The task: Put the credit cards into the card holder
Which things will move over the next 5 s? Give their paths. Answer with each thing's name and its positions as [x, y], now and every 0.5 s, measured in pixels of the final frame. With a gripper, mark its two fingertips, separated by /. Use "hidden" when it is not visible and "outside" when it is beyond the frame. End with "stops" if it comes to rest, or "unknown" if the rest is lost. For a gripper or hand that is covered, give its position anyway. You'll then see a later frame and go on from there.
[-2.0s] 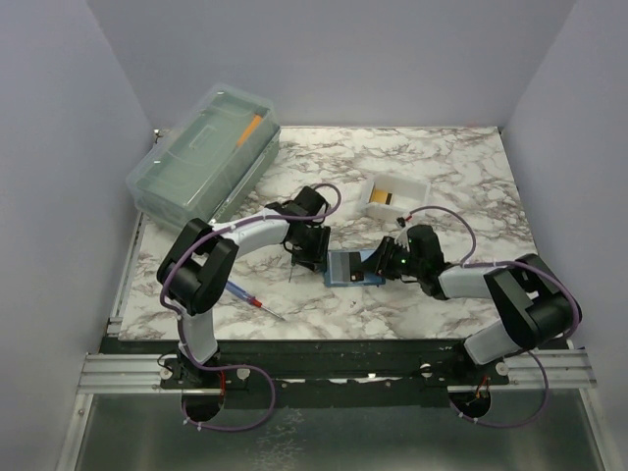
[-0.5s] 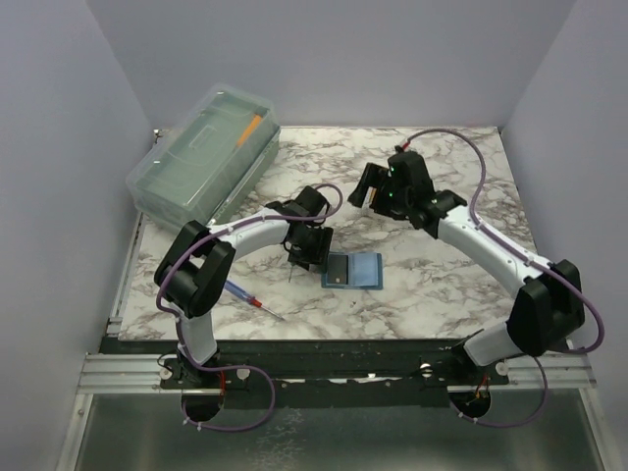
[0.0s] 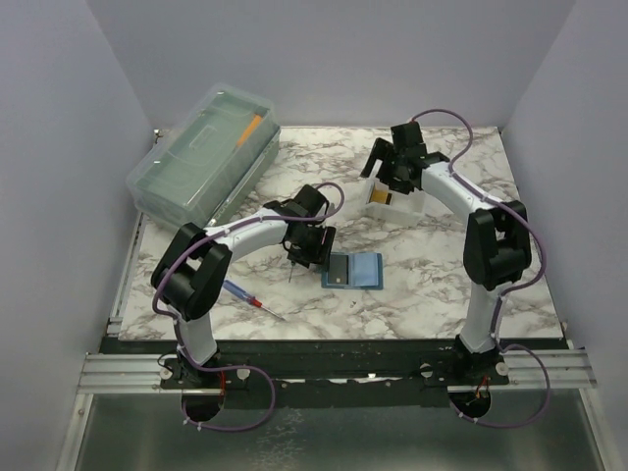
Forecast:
robot's left gripper: [310, 266]/[328, 269] [314, 263]/[332, 266] [341, 211]/[354, 205] [354, 196]/[362, 191] [353, 205]/[358, 201] [355, 206]/[359, 203] stops
robot's right gripper: [363, 175]/[388, 187] [353, 183]/[376, 196] [364, 185]/[381, 197] [362, 182]/[379, 194] [361, 181]/[376, 193] [359, 183]/[375, 195] [357, 183]/[371, 195] [361, 187]/[370, 194] [358, 189]/[375, 199] [361, 191]/[372, 199] [364, 189]/[368, 193]

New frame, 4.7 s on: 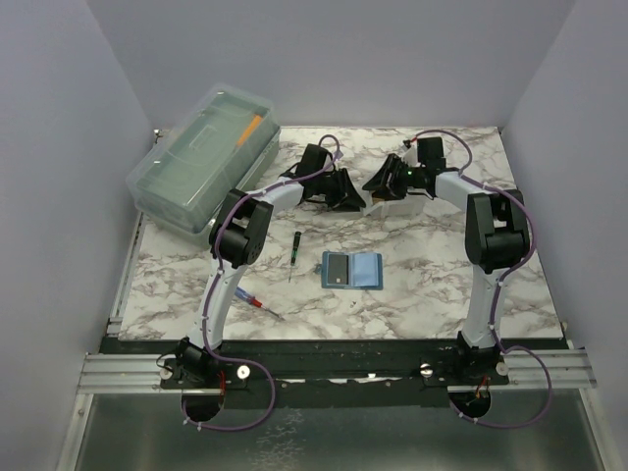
robot's right gripper: [363, 189]/[370, 195] [365, 190]/[367, 192] [363, 192]/[374, 199] [363, 193]/[371, 200] [368, 194]/[370, 196] [371, 197]/[371, 198] [373, 197]/[373, 197] [376, 198]/[376, 198] [377, 197]/[377, 197] [381, 194]/[384, 198] [375, 185]/[383, 189]

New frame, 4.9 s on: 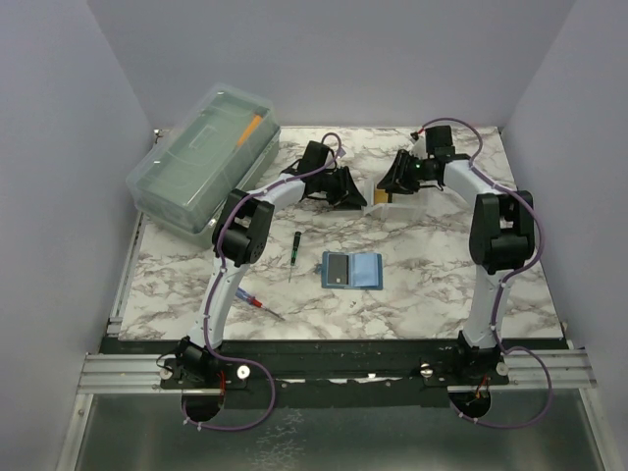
gold credit card: [382, 196] [381, 195] [380, 195] [379, 194] [378, 193] [376, 192] [374, 191] [372, 189] [371, 188] [366, 185] [360, 182]
white plastic tray: [396, 198] [395, 197] [394, 196] [393, 195] [392, 194] [391, 193] [390, 192] [388, 192] stops
robot's left gripper: [360, 206]/[365, 203] [360, 206]/[365, 203] [360, 206]/[365, 203] [357, 204]/[361, 200] [356, 203]/[361, 200] [358, 201]/[365, 195] [358, 201]/[364, 196] [358, 201]/[364, 196] [357, 202]/[364, 197] [353, 207]/[364, 199] [344, 209]/[357, 199]
robot's right gripper: [377, 187]/[384, 191] [364, 184]/[379, 194] [362, 190]/[371, 198] [370, 191]/[370, 191] [372, 188]/[372, 188] [368, 185]/[368, 185] [364, 187]/[365, 187] [365, 186]/[365, 186] [367, 185]/[367, 185] [365, 179]/[365, 179] [363, 177]/[363, 177]

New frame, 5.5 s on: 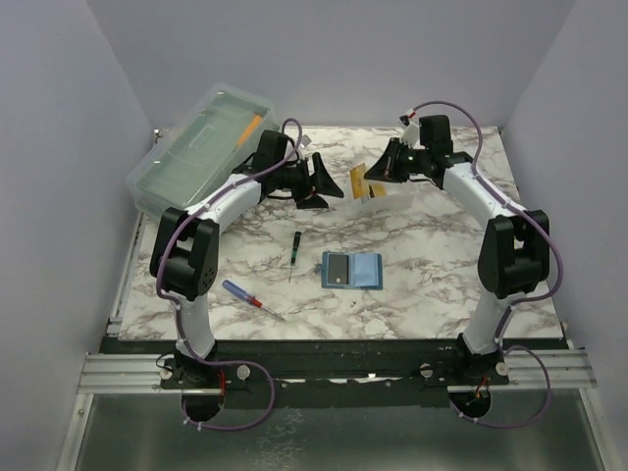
gold credit card: [359, 182] [353, 191] [350, 192] [347, 205] [344, 239] [342, 269] [341, 272] [343, 272] [346, 270] stops
robot's left gripper: [327, 204]/[342, 194] [329, 206]/[336, 192] [338, 198]/[340, 190] [344, 194]/[344, 194] [338, 246]/[338, 246] [337, 271]/[337, 271] [338, 271]/[338, 271] [339, 271]/[339, 271] [343, 269]/[343, 269] stops
robot's right gripper: [365, 177]/[365, 177] [360, 192]/[360, 192] [359, 187]/[359, 187] [359, 191]/[359, 191] [355, 250]/[363, 252] [368, 267]/[375, 268] stops

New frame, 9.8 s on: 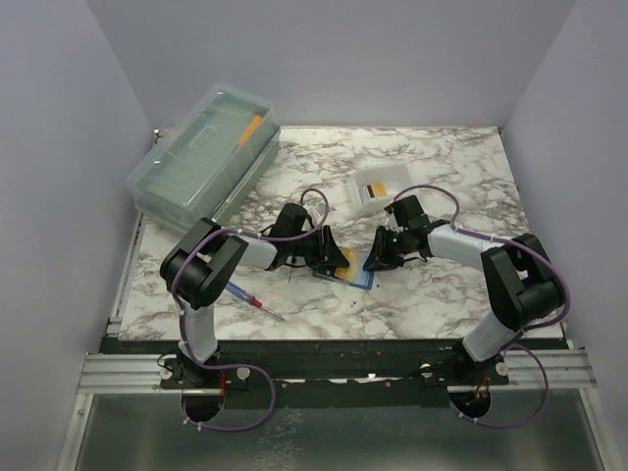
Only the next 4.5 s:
gold credit card: [347, 264] [350, 268] [355, 273] [358, 277] [365, 279] [360, 280] [359, 277] [360, 276] [359, 275] [345, 275]
blue card holder: [344, 267] [344, 269] [347, 271] [349, 273] [356, 276] [350, 277] stops
black credit card: [330, 263] [331, 265] [333, 268] [336, 270] [341, 275] [336, 275] stops
robot's left gripper: [341, 265]/[348, 263] [345, 269]/[356, 267] [348, 271]/[365, 271] [349, 272]/[368, 272] [357, 278]/[376, 279] [350, 277]/[370, 278] [346, 273]/[356, 272] [351, 278]/[351, 278] [351, 279]/[351, 279] [331, 256]/[342, 253]
robot's right gripper: [365, 268]/[369, 269] [364, 272]/[366, 273] [365, 273]/[368, 274] [373, 274]/[379, 277] [369, 272]/[374, 274] [378, 272]/[386, 277] [370, 269]/[376, 273] [366, 271]/[372, 276] [364, 271]/[369, 275] [349, 265]/[355, 270]

